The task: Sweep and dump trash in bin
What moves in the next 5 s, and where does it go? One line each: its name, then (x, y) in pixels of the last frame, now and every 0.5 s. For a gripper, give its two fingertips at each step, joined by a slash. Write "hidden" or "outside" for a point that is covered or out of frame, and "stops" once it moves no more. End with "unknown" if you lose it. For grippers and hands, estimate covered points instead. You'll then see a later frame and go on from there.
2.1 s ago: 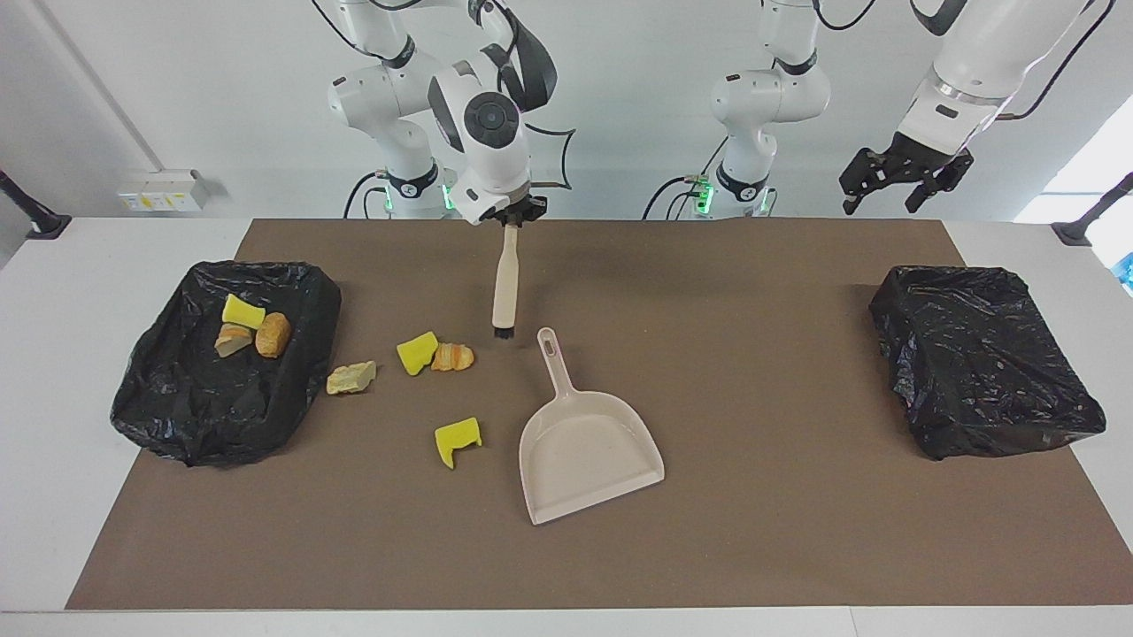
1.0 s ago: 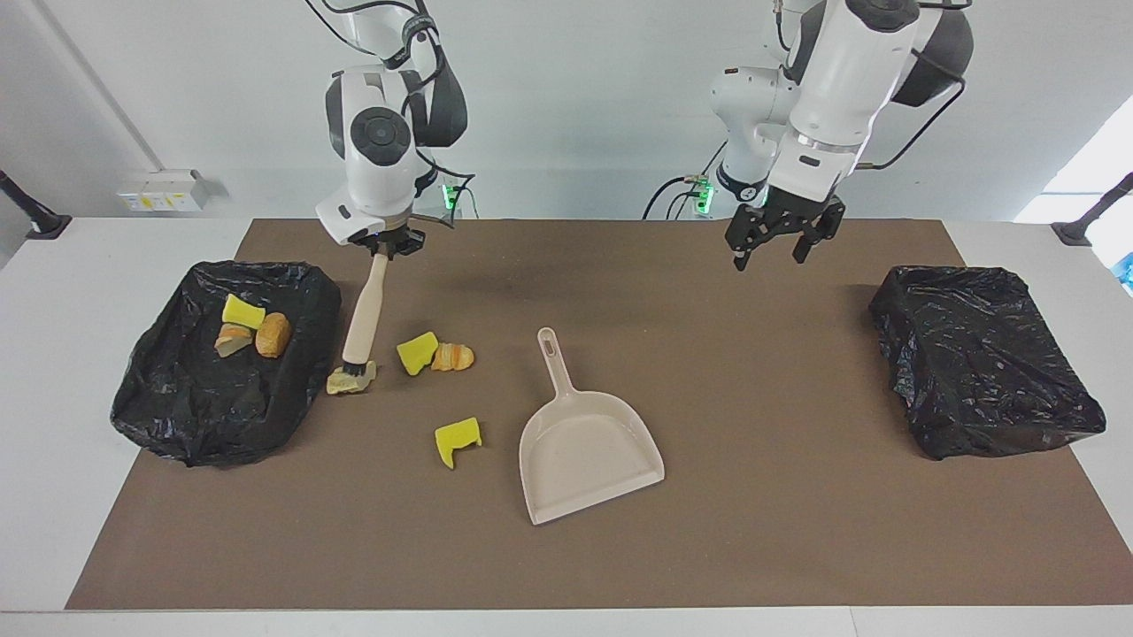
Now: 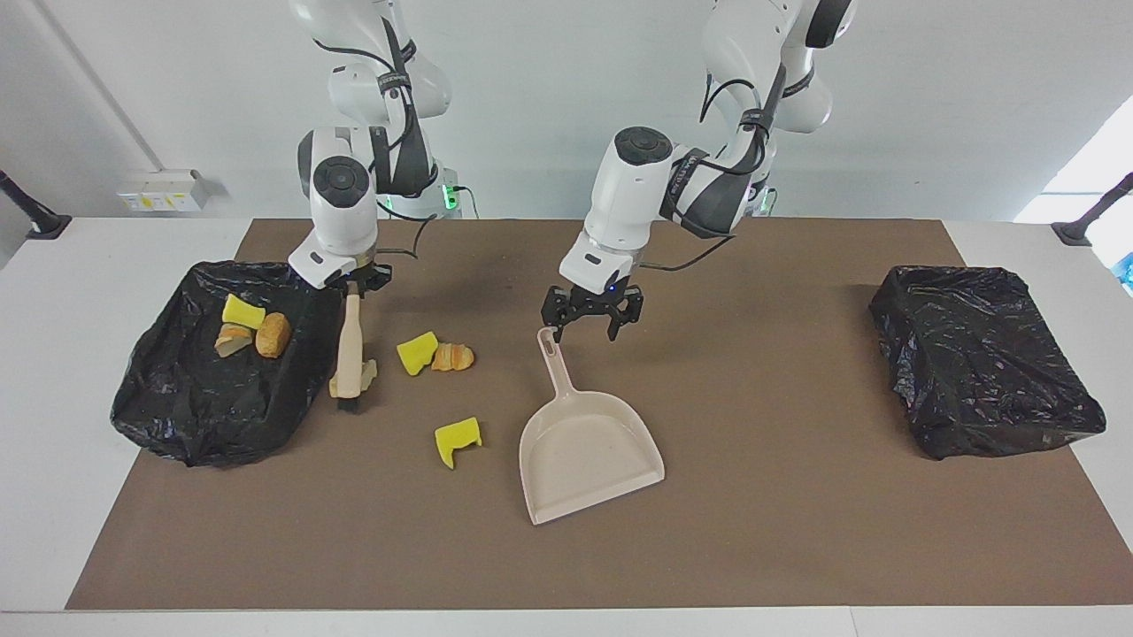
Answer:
beige hand brush: (351, 345) (430, 340) (418, 338) (417, 345) (409, 364) (408, 384) (412, 401) (448, 391) (507, 357) (443, 357) (397, 365)
beige dustpan: (584, 442) (584, 442) (584, 442) (584, 442) (584, 442) (584, 445) (583, 448) (608, 452) (653, 443) (680, 399) (670, 360)
yellow-green sponge piece: (418, 352) (457, 341) stops
notched yellow sponge piece: (457, 439) (457, 439) (457, 439) (457, 439) (457, 439) (457, 439) (457, 439) (486, 419) (545, 369) stops
small golden croissant: (451, 357) (483, 354) stops
pale pastry piece: (354, 379) (423, 372) stops
robot's left gripper: (556, 340)/(606, 338) (545, 341)/(595, 340) (528, 341)/(576, 340) (526, 346)/(573, 345) (528, 354)/(566, 353) (541, 358)/(558, 357) (555, 359)/(572, 359) (612, 362)/(630, 365) (677, 349)/(695, 356) (743, 315)/(759, 326) (742, 291)/(754, 304)
robot's right gripper: (353, 295)/(366, 295) (415, 290)/(428, 288) (401, 287)/(414, 284) (396, 297)/(409, 294) (384, 315)/(398, 311) (367, 339)/(382, 335) (374, 356)/(388, 351) (400, 350)/(412, 343) (454, 325)/(463, 316) (399, 318)/(410, 309) (371, 314)/(385, 310)

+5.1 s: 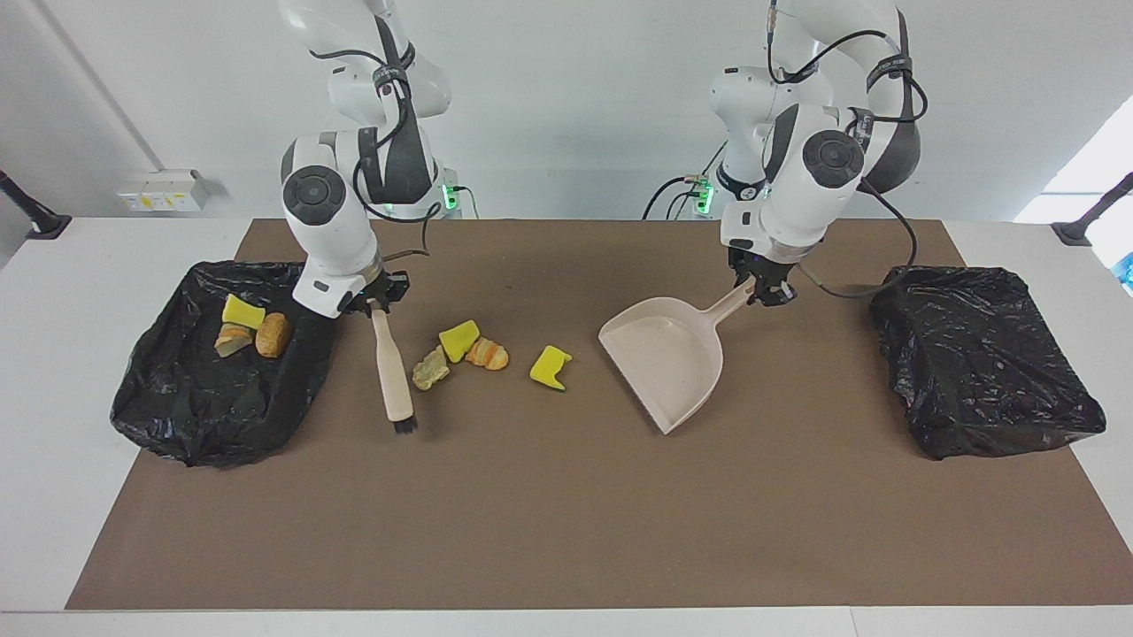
beige hand brush: (391, 366) (386, 340) (427, 333) (455, 340) (499, 350) (570, 343) (607, 333) (577, 320) (555, 319) (531, 345) (561, 347)
beige dustpan: (667, 356) (643, 354) stops
yellow-green sponge piece: (459, 340) (459, 340) (467, 333) (489, 331) (531, 342) (584, 345) (611, 336) stops
notched yellow sponge piece: (551, 366) (551, 366) (551, 366) (551, 366) (577, 368) (655, 368) (671, 357) stops
small golden croissant: (487, 354) (487, 354) (489, 354) (503, 357) (546, 373) (616, 375) (646, 370) (634, 372) stops
pale pastry piece: (430, 368) (430, 368) (446, 361) (473, 363) (519, 375) (593, 377) (623, 377) (579, 372) (570, 375) (568, 375) (588, 366)
robot's left gripper: (739, 289)/(750, 302) (716, 293)/(727, 306) stops
robot's right gripper: (372, 311)/(386, 308) (385, 286)/(398, 285) (430, 281)/(442, 282) (473, 288)/(485, 290) (508, 298)/(520, 300) (567, 291)/(579, 291) (603, 281)/(615, 279) (569, 264)/(582, 262) (521, 277)/(534, 274) (530, 303)/(542, 300) (553, 294)/(563, 286)

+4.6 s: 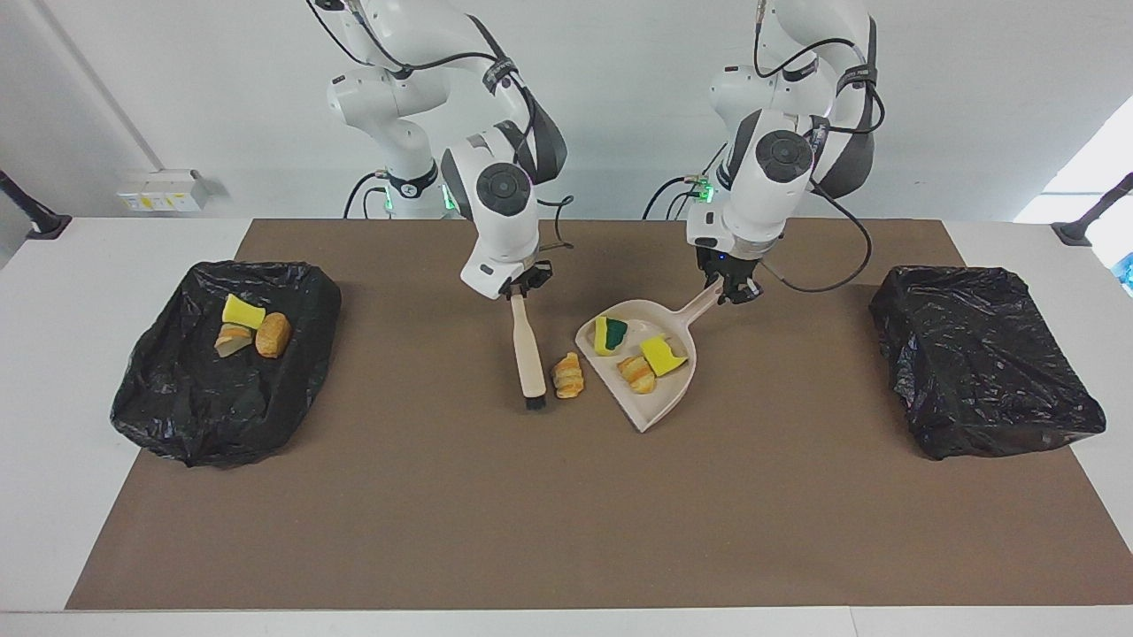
beige hand brush: (528, 349) (567, 347) (566, 334) (547, 314) (554, 288) (556, 281) (586, 265) stops
beige dustpan: (641, 356) (641, 356) (643, 359) (663, 365) (705, 373) (724, 375) (928, 332) (986, 318) (1024, 309) (1047, 304) (1052, 310)
yellow-green sponge piece: (609, 334) (609, 334) (634, 335) (649, 341) (685, 352) (704, 354) (898, 315) (953, 301) (987, 293) (998, 300) (984, 315)
notched yellow sponge piece: (662, 356) (662, 356) (672, 371) (694, 375) (740, 382) (761, 382) (964, 336) (1019, 317) (1059, 308) (1076, 314) (1063, 328)
small golden croissant: (637, 373) (637, 373) (641, 380) (661, 388) (705, 400) (725, 401) (932, 363) (992, 347) (1028, 337) (1032, 341) (1011, 353)
pale pastry piece: (568, 375) (591, 364) (620, 354) (637, 363) (676, 375) (695, 377) (889, 340) (947, 326) (982, 318) (985, 322) (965, 335)
robot's left gripper: (710, 290)/(721, 303) (710, 291)/(722, 302) (709, 291)/(721, 302) (715, 292)/(727, 304) (760, 291)/(776, 302) (849, 270)/(867, 280) (950, 240)/(969, 248) (1010, 217)/(1028, 224) (1067, 206)/(1089, 211) (1093, 203)/(1117, 210) (1118, 212)/outside
robot's right gripper: (535, 301)/(547, 298) (552, 295)/(561, 287) (528, 297)/(538, 290) (512, 272)/(525, 268) (536, 238)/(549, 236) (567, 226)/(579, 225) (576, 226)/(587, 225) (572, 225)/(607, 223) (529, 232)/(577, 228) (458, 245)/(510, 234) (355, 249)/(414, 236)

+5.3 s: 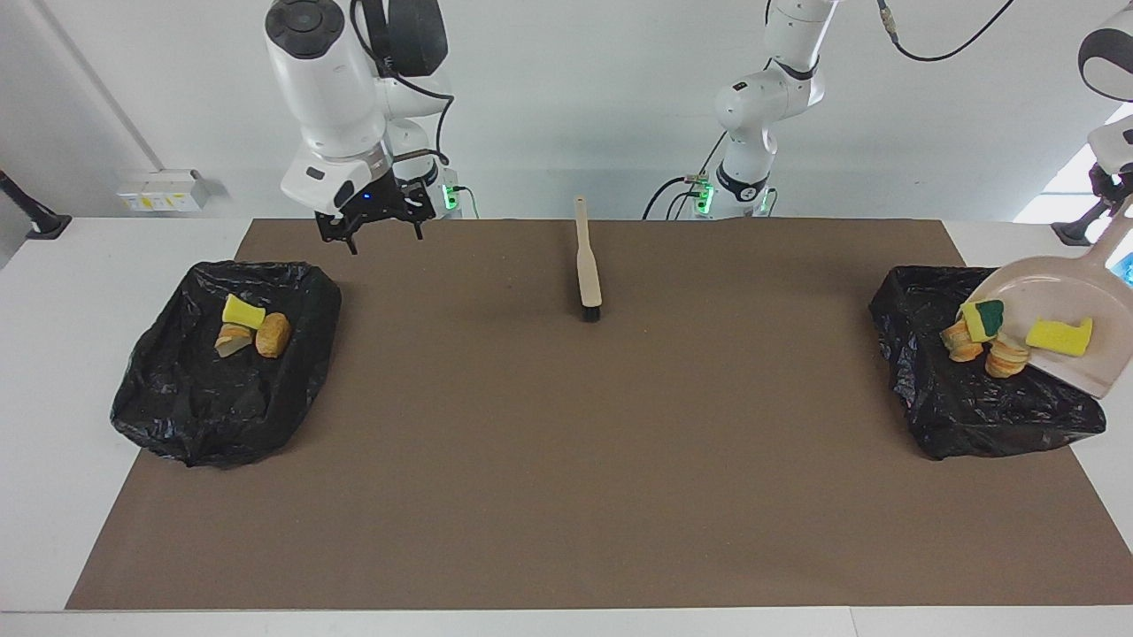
beige dustpan: (1057, 315) (1068, 313) (1078, 312) (1078, 313) (1097, 302) (1109, 293) (1109, 291) (1071, 308) (1038, 316) (895, 332) (766, 353)
yellow-green sponge piece: (983, 320) (984, 320) (986, 320) (986, 322) (996, 359) (1000, 373) stops
notched yellow sponge piece: (1060, 334) (1068, 338) (1082, 336) (1083, 338) (1099, 335) (1072, 337) (1045, 352) hidden hidden (1034, 357) (1034, 357)
robot's left gripper: (1125, 217)/outside outside outside outside outside outside outside outside (1075, 205)/(1103, 214) (924, 222)/(948, 230) (747, 261)/(768, 266)
robot's right gripper: (313, 248)/(375, 238) (260, 239)/(325, 238) (268, 230)/(332, 230) (268, 231)/(332, 232) (255, 241)/(320, 242) stops

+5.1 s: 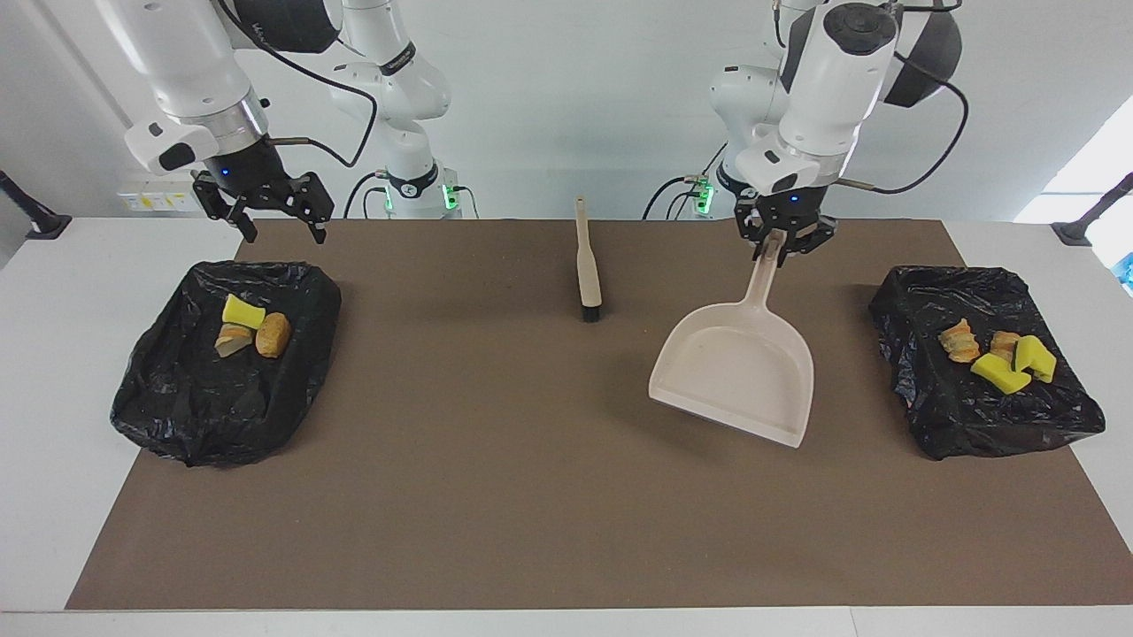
beige dustpan: (736, 359) (607, 409) (587, 413) (574, 406) stops
robot's left gripper: (721, 267)/(741, 273) (632, 310)/(650, 315) (596, 323)/(613, 327) (586, 318)/(603, 323) (578, 316)/(620, 323) (645, 319)/(696, 320) (757, 294)/(807, 291) (826, 276)/(877, 276) (873, 244)/(932, 241) (891, 207)/(954, 203) (886, 215)/(948, 211)

